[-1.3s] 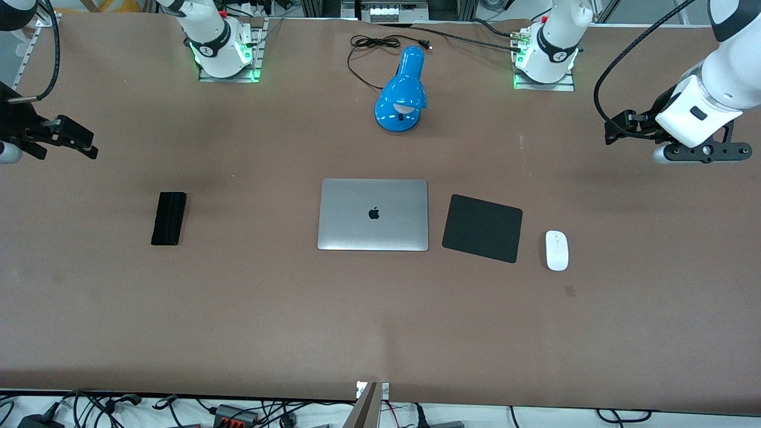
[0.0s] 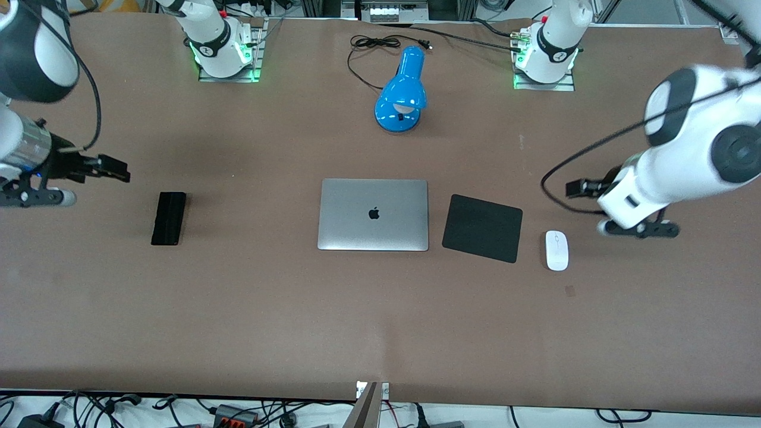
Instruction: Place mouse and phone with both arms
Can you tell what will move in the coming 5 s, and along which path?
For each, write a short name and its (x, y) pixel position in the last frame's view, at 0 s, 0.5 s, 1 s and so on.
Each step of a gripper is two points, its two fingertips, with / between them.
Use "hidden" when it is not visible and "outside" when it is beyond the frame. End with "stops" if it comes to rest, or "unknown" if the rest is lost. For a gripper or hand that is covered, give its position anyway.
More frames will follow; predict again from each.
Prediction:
black phone: (169, 219) (169, 219) (169, 219) (169, 219) (169, 219) (169, 219) (171, 220) (202, 223) (272, 219) (283, 217) (293, 216)
white computer mouse: (556, 250) (556, 250) (556, 250) (556, 250) (556, 250) (556, 250) (555, 249) (530, 234) (498, 231) stops
robot's left gripper: (570, 195)/(611, 197) (538, 232)/(572, 236) (536, 230)/(568, 236) (546, 239)/(577, 242) (543, 243)/(574, 246) (541, 243)/(572, 247) (544, 246)/(565, 248) (515, 229)/(536, 232) (487, 225)/(507, 227) (483, 225)/(512, 229) (531, 221)/(566, 222)
robot's right gripper: (86, 179)/(126, 179) (122, 215)/(158, 214) (139, 214)/(171, 216) (152, 209)/(181, 213) (155, 212)/(183, 217) (156, 213)/(184, 217) (159, 214)/(183, 216) (189, 220)/(214, 220) (259, 214)/(284, 215) (277, 210)/(302, 211) (275, 212)/(304, 213)

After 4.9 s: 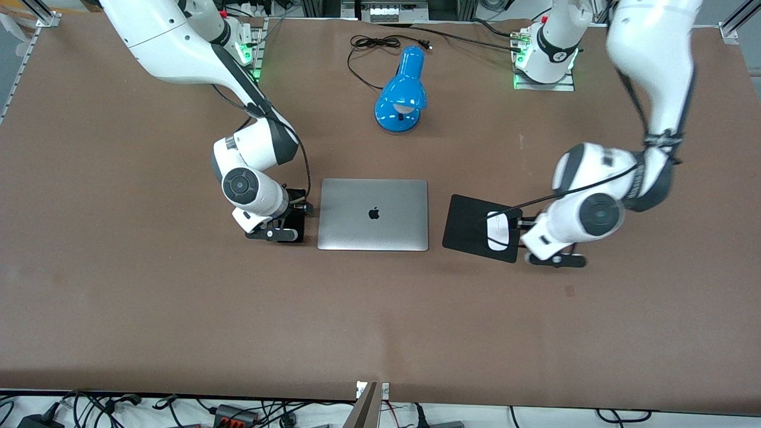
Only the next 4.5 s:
robot's left gripper: (515, 225)/(549, 227) (566, 183)/(608, 184) (597, 147)/(642, 146) (591, 146)/(634, 145) (600, 150)/(644, 153) (611, 148)/(655, 149) stops
robot's right gripper: (277, 211)/(303, 212) (246, 218)/(279, 220) (130, 211)/(172, 214) (42, 207)/(90, 211) (22, 192)/(73, 193) (53, 181)/(99, 181) (47, 173)/(94, 173) (42, 171)/(89, 172) (45, 171)/(92, 171) (40, 161)/(88, 161)

